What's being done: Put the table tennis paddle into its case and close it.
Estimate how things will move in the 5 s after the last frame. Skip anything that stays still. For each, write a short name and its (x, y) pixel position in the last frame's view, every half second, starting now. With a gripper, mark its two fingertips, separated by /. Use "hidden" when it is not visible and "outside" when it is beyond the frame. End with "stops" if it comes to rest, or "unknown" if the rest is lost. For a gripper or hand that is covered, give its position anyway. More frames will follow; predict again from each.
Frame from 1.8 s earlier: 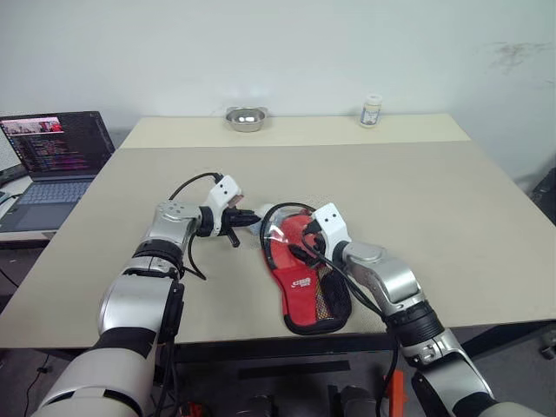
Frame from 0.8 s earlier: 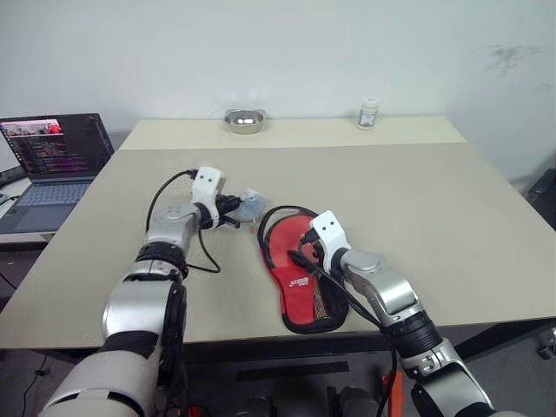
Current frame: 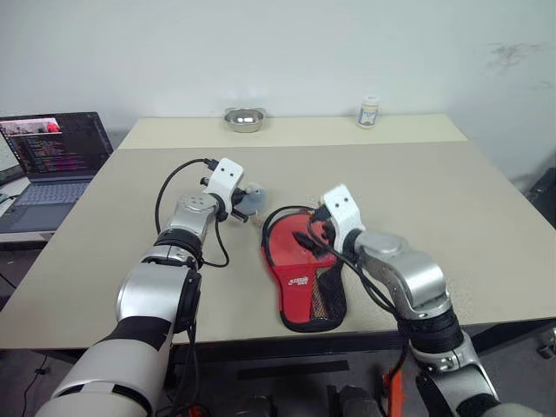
blue and white plush keychain: (249, 200) (257, 197) (265, 193) (279, 191) (289, 190) (273, 196) (254, 205) (254, 208) (253, 208) (251, 208) (248, 208)
left gripper: (249, 195)/(246, 190) (259, 194)/(255, 190) (269, 193)/(265, 189) (283, 193)/(280, 189) (294, 194)/(291, 189) (277, 199)/(272, 194) (257, 211)/(248, 201) (256, 220)/(238, 203) (241, 210)/(219, 195) (236, 187)/(211, 173) (245, 199)/(222, 184)
right gripper: (292, 233)/(308, 217) (290, 245)/(305, 230) (288, 258)/(303, 243) (287, 267)/(302, 252) (286, 270)/(301, 255) (285, 272)/(300, 256) (289, 277)/(307, 256) (295, 280)/(317, 256) (286, 272)/(308, 247) (279, 267)/(299, 243) (277, 266)/(298, 245)

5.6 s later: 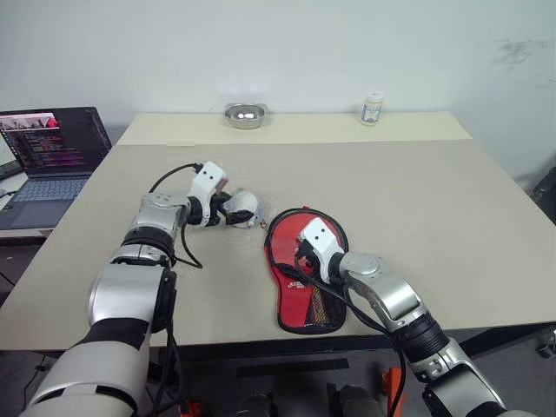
red and black paddle case: (307, 268) (307, 268) (307, 268) (310, 268) (311, 269) (314, 271) (314, 274) (314, 276) (309, 276) (308, 275) (320, 271)
blue and white plush keychain: (245, 209) (248, 213) (248, 213) (255, 212) (277, 200) (311, 190) (338, 195) (372, 208) (361, 214) (356, 215) (370, 215)
left gripper: (255, 214)/(235, 196) (259, 223)/(242, 208) (255, 219)/(246, 209) (259, 218)/(251, 209) (281, 204)/(275, 197) (314, 196)/(312, 189) (339, 202)/(340, 195) (370, 215)/(371, 206) (369, 223)/(364, 191) (350, 175)/(332, 151) (328, 194)/(311, 169)
right gripper: (274, 265)/(295, 248) (276, 268)/(295, 250) (274, 253)/(291, 238) (281, 252)/(296, 238) (278, 262)/(295, 248) (284, 270)/(298, 255) (284, 272)/(298, 256) (285, 275)/(299, 259) (280, 273)/(294, 257) (272, 274)/(292, 255) (314, 262)/(334, 229)

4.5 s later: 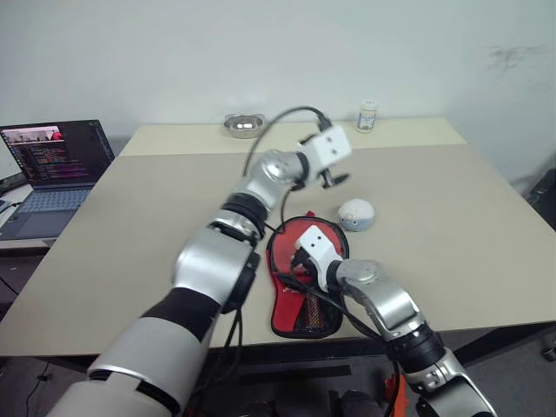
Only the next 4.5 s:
red and black paddle case: (308, 275) (320, 271) (317, 271) (317, 271) (317, 271) (323, 273) (330, 275) (333, 276) (331, 276) (325, 274)
blue and white plush keychain: (356, 215) (370, 215) (367, 213) (364, 210) (361, 208) (377, 250) (391, 304) (387, 360) (352, 370) (346, 352)
left gripper: (350, 175)/(332, 151) (328, 194)/(311, 169) (331, 251)/(320, 226) (331, 254)/(321, 228) (331, 257)/(321, 229) (337, 257)/(326, 230) (345, 256)/(332, 230) (355, 256)/(339, 230) (356, 256)/(339, 230) (324, 234)/(314, 206)
right gripper: (272, 274)/(292, 255) (314, 262)/(334, 229) (377, 232)/(399, 219) (367, 225)/(380, 212) (356, 218)/(361, 204) (373, 259)/(379, 246) (389, 316)/(395, 300) (387, 372)/(394, 353) (386, 384)/(387, 341) (375, 275)/(388, 245)

